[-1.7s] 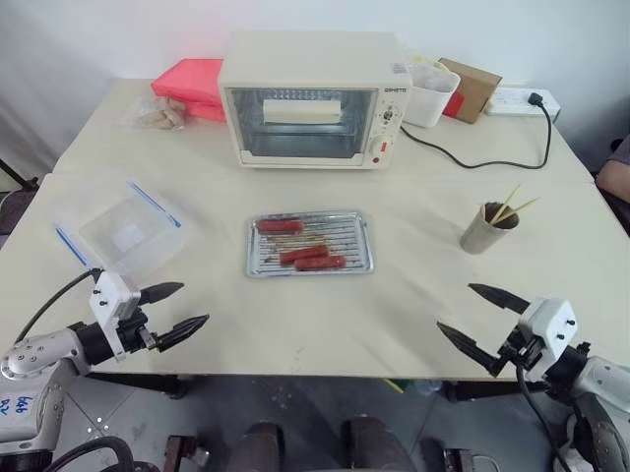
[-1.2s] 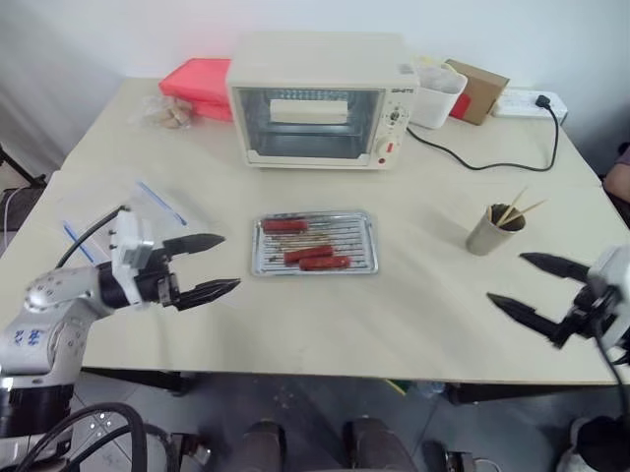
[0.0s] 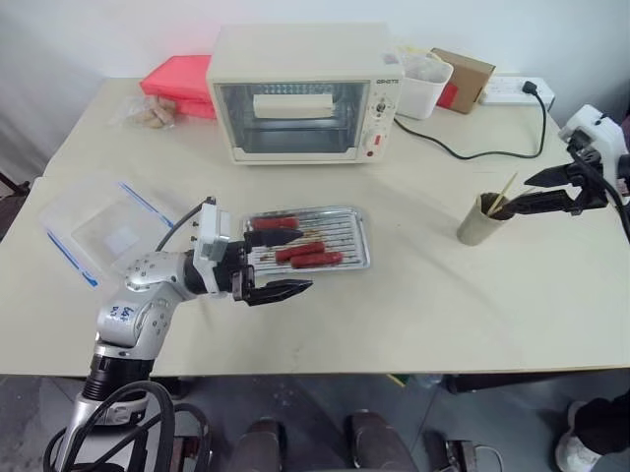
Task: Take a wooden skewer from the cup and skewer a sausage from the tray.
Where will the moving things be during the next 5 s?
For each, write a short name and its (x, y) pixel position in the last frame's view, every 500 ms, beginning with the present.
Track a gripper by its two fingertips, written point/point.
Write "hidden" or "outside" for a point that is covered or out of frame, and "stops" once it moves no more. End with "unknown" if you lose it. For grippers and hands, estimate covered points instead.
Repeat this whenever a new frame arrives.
wooden skewer: (509, 204) (505, 201) (502, 198) (534, 171) (441, 225) (344, 255) (315, 255) (304, 252) (303, 250) (261, 254) (209, 267)
left gripper: (304, 233)/(314, 282) (303, 233)/(315, 283) (302, 234)/(316, 283) (302, 235)/(316, 283) (271, 229)/(280, 275) (286, 234)/(290, 277) (304, 239)/(306, 269) (316, 244)/(318, 260) (300, 252)/(304, 260) (244, 260)/(249, 267) (197, 274)/(202, 279)
right gripper: (524, 183)/(501, 206) (522, 180)/(508, 196) (520, 178)/(515, 187) (555, 150)/(558, 157) (467, 202)/(470, 209) (377, 231)/(378, 238) (350, 233)/(351, 239) (340, 232)/(341, 239) (357, 234)/(359, 248) (364, 238)/(366, 265) (339, 244)/(338, 273)

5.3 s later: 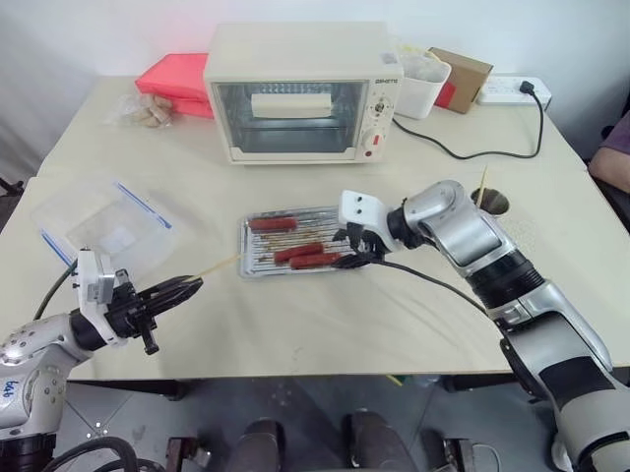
wooden skewer: (211, 268) (215, 268) (223, 264) (245, 266) (277, 270) (284, 272) (285, 273) (288, 275) stops
red sausage: (315, 261) (310, 258) (315, 250) (325, 247) (339, 258) (348, 263) (348, 263) (346, 266) (347, 266) (346, 267) (338, 268)
red sausage: (298, 253) (293, 253) (293, 235) (293, 231) (293, 231) (295, 231) stops
left gripper: (199, 276)/(204, 281) (204, 275)/(208, 280) (210, 270)/(215, 276) (231, 270)/(235, 277) (257, 272)/(262, 280) (261, 273)/(266, 280) (264, 275)/(268, 282) (268, 278)/(272, 285) stops
right gripper: (332, 239)/(330, 265) (327, 245)/(325, 263) (334, 243)/(333, 254) (348, 239)/(347, 249) (361, 248)/(361, 257) (371, 252)/(369, 261) (370, 252)/(369, 261) (367, 255)/(366, 264) (368, 255)/(368, 264) (368, 256)/(367, 265) (359, 257)/(359, 266)

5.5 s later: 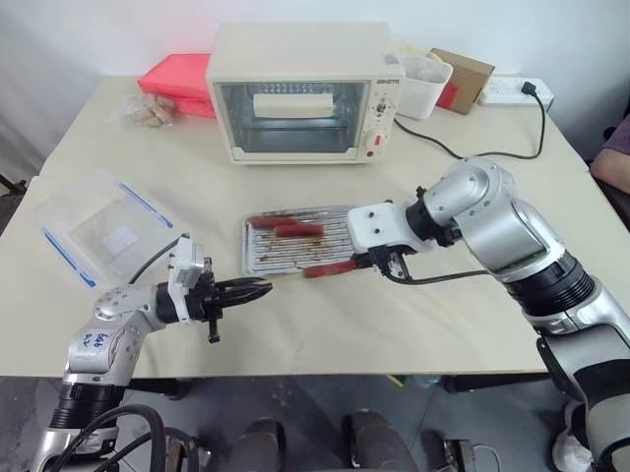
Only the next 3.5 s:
wooden skewer: (291, 276) (301, 275) (304, 272) (221, 242) (92, 230) (103, 224) (130, 234) (133, 234)
red sausage: (330, 268) (316, 271) (318, 269) (237, 231) (96, 214) (104, 212) (133, 225) (135, 223)
left gripper: (269, 279)/(274, 286) (279, 277)/(283, 284) (282, 275)/(286, 282) (204, 256)/(209, 259) (89, 252)/(96, 253) (105, 238)/(111, 240) (120, 226)/(126, 228) (136, 205)/(174, 223)
right gripper: (351, 258)/(350, 266) (337, 259)/(337, 267) (343, 253)/(342, 267) (347, 227)/(353, 277) (358, 185)/(348, 248) (359, 204)/(353, 265) (362, 206)/(353, 265) (384, 217)/(376, 273)

